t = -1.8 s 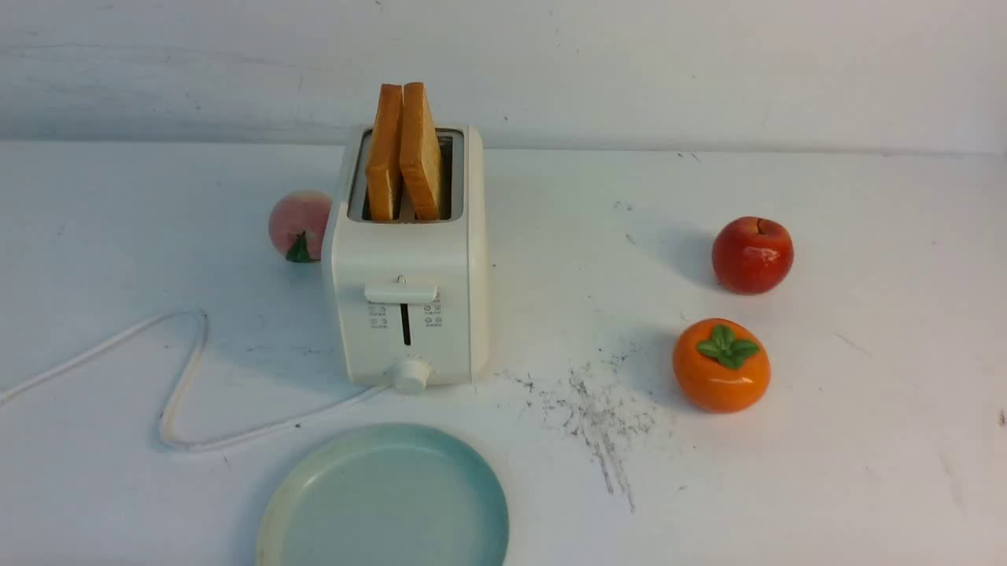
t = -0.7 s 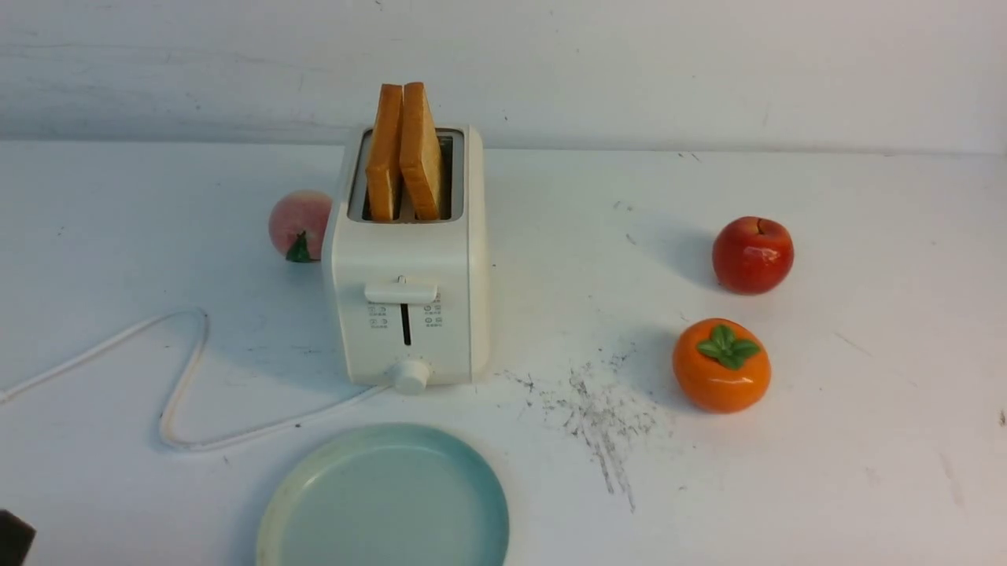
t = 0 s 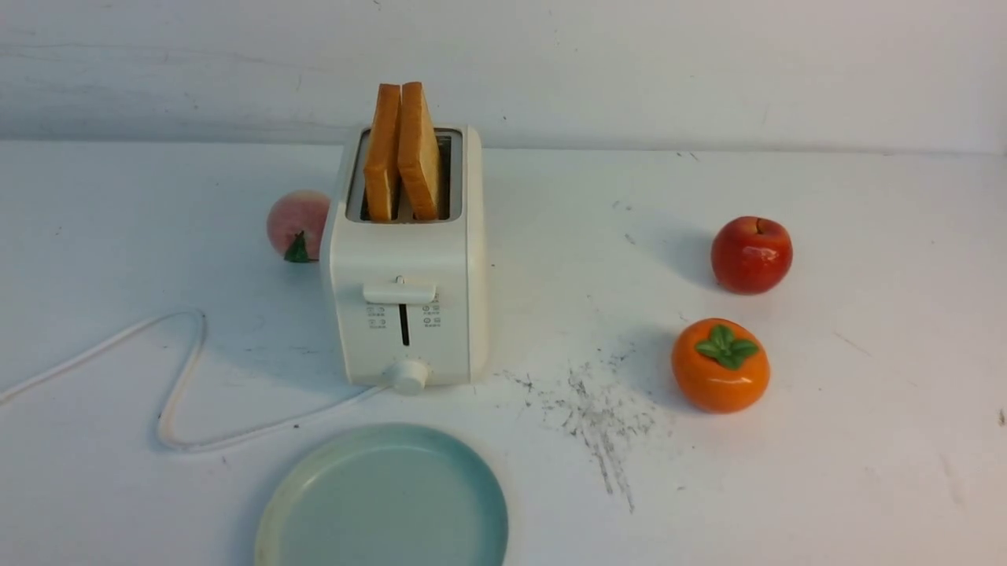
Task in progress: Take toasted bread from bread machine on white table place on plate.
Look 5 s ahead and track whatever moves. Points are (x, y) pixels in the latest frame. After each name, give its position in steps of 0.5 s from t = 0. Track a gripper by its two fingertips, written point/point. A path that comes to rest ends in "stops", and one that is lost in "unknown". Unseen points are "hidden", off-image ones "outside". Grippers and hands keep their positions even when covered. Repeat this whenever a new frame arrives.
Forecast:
toast slice: (385, 157) (385, 157) (385, 157) (385, 157) (385, 157) (370, 106) (347, 171) (370, 372) (395, 469) (401, 479) (385, 489)
robot's left gripper: outside outside (171, 167)/(171, 167) (365, 158)/(373, 159) (345, 166)/(399, 176) (363, 165)/(372, 167) (234, 30)/(248, 33) (319, 427)/(330, 430) (357, 495)/(367, 497) (363, 494)/(373, 496) (314, 484)/(377, 487)

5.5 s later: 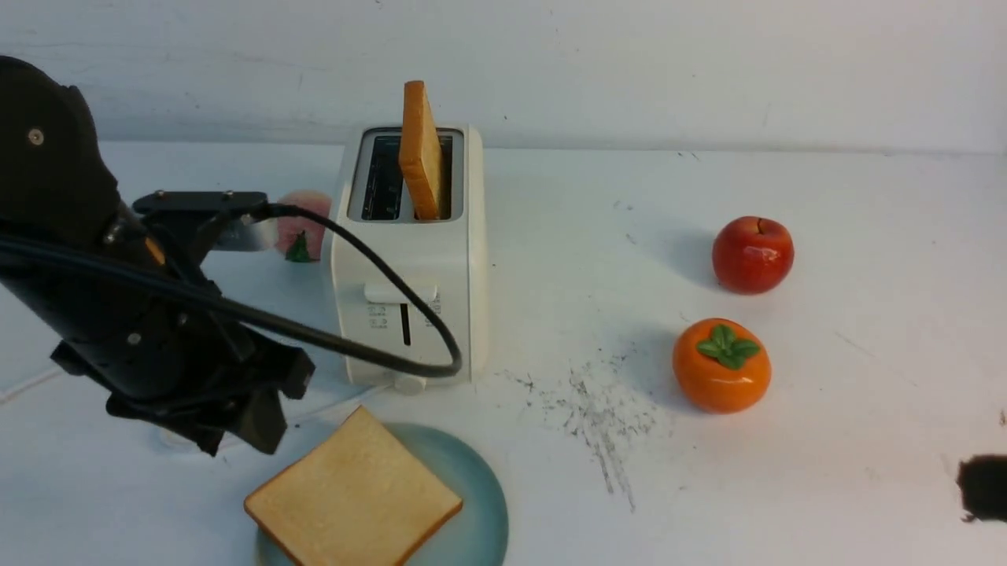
toast slice: (422, 157) (422, 157) (422, 157) (423, 157) (425, 113) (438, 279) (369, 438) (336, 519) (361, 520) (376, 522) (376, 522)
robot's left gripper: (224, 430)/(280, 436) (79, 333)/(79, 333) outside outside outside outside outside outside outside outside outside
robot's right gripper: (973, 494)/(979, 494) (741, 324)/(746, 324) (499, 174)/(508, 171) (389, 119)/(448, 100) (419, 124)/(428, 121) (460, 175)/(471, 170) (331, 410)/(337, 406) (356, 456)/(362, 452) (400, 447)/(429, 422) (588, 252)/(612, 230) outside

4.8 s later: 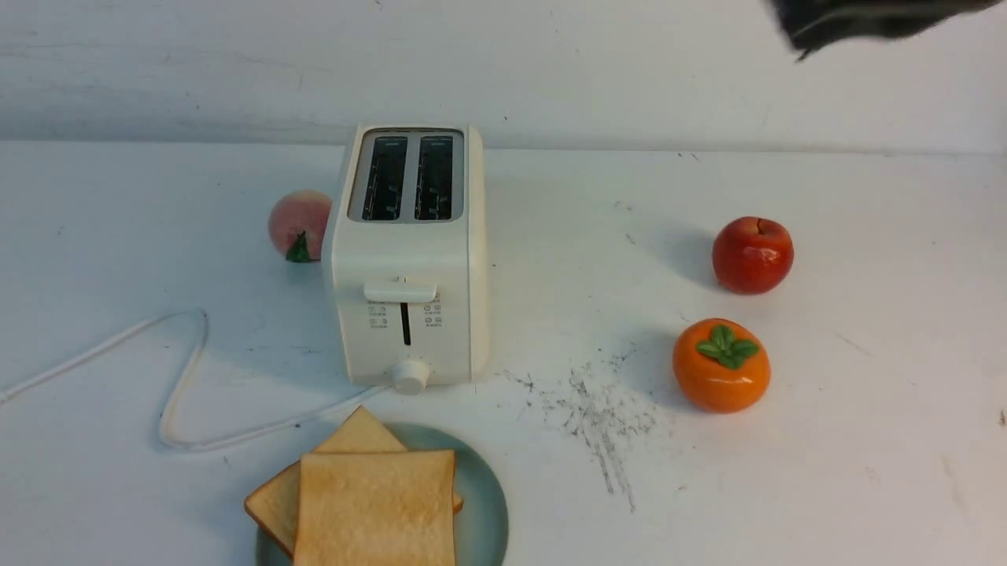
robot's right gripper: (815, 10)/(815, 10) outside outside outside outside outside outside outside outside outside outside

